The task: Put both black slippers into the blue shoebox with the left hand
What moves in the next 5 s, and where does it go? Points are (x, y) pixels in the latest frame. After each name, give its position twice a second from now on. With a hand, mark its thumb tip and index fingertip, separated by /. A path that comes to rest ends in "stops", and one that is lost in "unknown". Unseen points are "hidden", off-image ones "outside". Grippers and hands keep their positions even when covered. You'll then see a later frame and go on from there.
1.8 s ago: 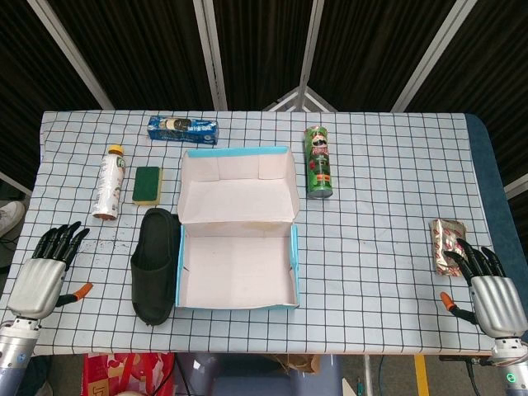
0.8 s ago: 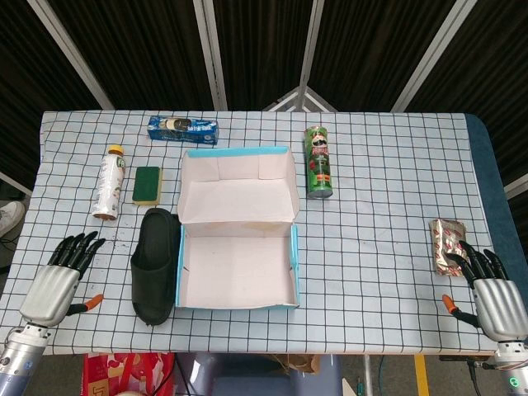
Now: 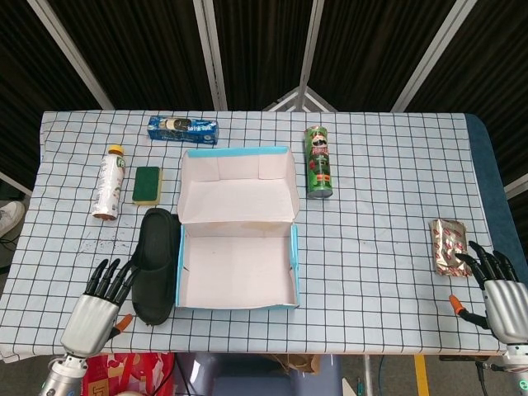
black slipper: (155, 266) (155, 266) (155, 266) (154, 265) (129, 246) (137, 219) (194, 233) (233, 238) (233, 243) (238, 240) (239, 244)
left robot hand: (131, 315)/(139, 269) (141, 315)/(148, 271) (147, 309)/(149, 265) (144, 304)/(143, 266) (125, 289)/(114, 255) (111, 270)/(125, 243) (153, 249)/(196, 238) (191, 247)/(241, 236) (196, 246)/(243, 237) (205, 242)/(249, 233) (206, 246)/(251, 243)

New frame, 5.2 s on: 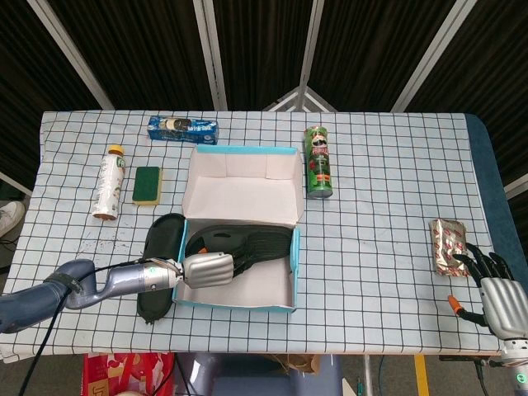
black slipper: (162, 266) (162, 266) (162, 266) (162, 266) (162, 266) (162, 266) (162, 266) (160, 267) (156, 271) (139, 245) (167, 196)
left robot hand: (206, 248)/(252, 247) (211, 243)/(257, 240) (214, 244)/(263, 238) (189, 254)/(234, 233) (121, 243)/(142, 198) (129, 262)/(139, 208) (150, 264)/(165, 213) (157, 262)/(173, 215) (158, 262)/(172, 219) (140, 243)/(152, 192) (169, 215)/(203, 177)

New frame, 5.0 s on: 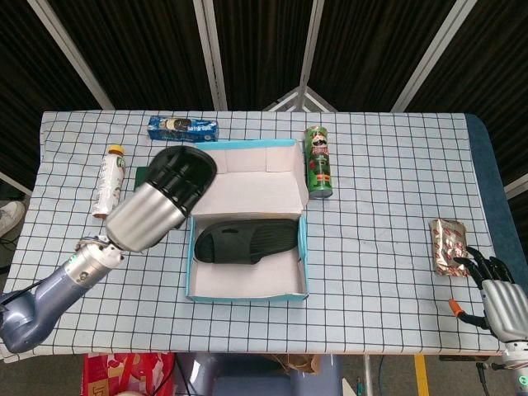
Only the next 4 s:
black slipper: (167, 196) (233, 234) (251, 257) (244, 272) (236, 274) stops
left robot hand: (169, 215)/(203, 177) (243, 245)/(282, 222) (264, 264)/(301, 248) (262, 278)/(296, 262) (258, 278)/(290, 263) (257, 278)/(288, 263) (256, 273)/(287, 257) (241, 272)/(277, 256) (186, 264)/(211, 231)

